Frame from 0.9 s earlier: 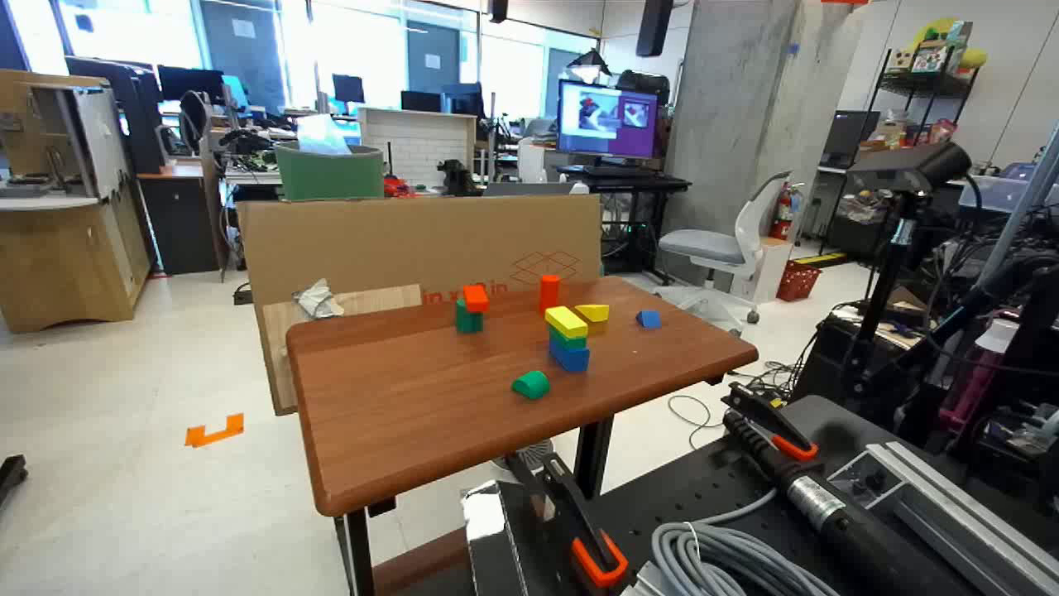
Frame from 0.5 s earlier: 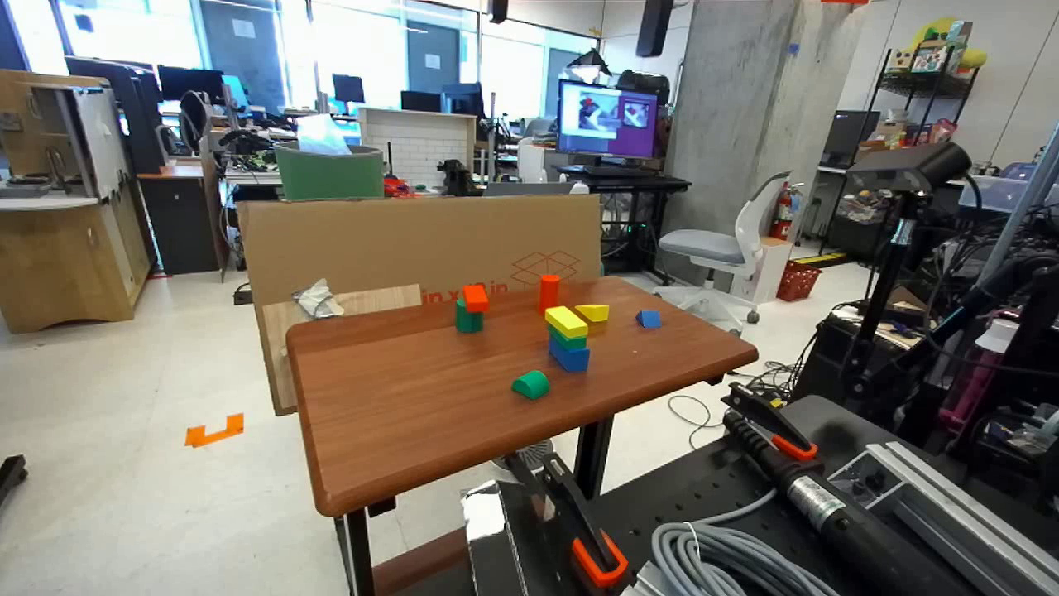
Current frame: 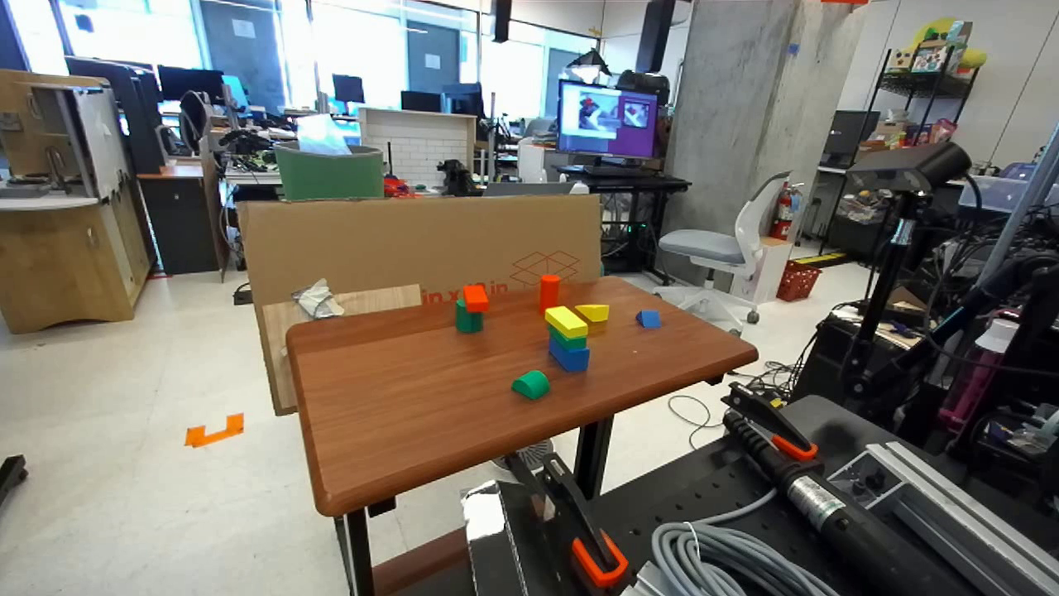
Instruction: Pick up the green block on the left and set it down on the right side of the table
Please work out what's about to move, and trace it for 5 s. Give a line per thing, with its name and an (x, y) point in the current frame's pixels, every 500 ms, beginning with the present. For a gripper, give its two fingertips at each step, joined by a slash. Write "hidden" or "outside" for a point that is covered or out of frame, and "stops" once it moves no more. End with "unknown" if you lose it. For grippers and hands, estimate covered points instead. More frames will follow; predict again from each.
green half-round block: (531, 386) (531, 386) (531, 386) (531, 386) (531, 386) (531, 386) (530, 386) (525, 387) (515, 387) (484, 341) (510, 257)
gripper: (646, 67)/(510, 41) (618, 161)/(513, 162) (594, 258)/(517, 280) (585, 303)/(524, 333) (570, 335)/(520, 373) (563, 353)/(515, 391) (551, 377)/(504, 415) (534, 386)/(501, 412) (525, 384)/(508, 398) (492, 350)/(471, 361) (510, 255)/(486, 258)

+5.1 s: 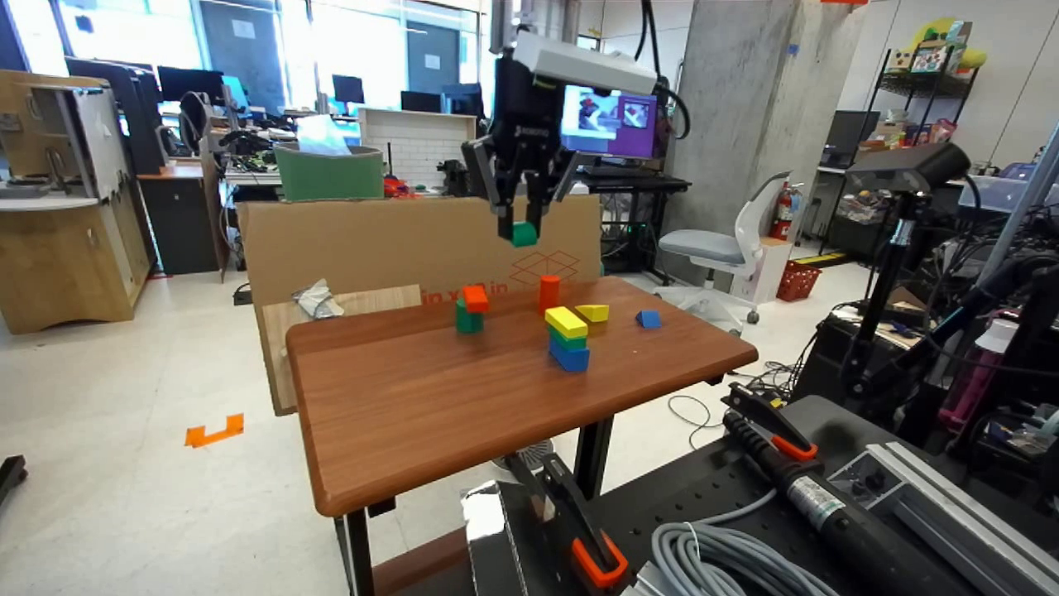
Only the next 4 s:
green half-round block: (521, 233) (605, 236) (649, 276) (654, 310) (645, 323) (631, 328) (622, 333) stops
gripper: (531, 236)/(508, 238) (624, 231)/(601, 232) (661, 284)/(639, 285) (667, 316)/(646, 317) (653, 332)/(633, 333) (642, 330)/(623, 332) (635, 314)/(595, 316) (630, 212)/(573, 201) (643, 174)/(581, 160)

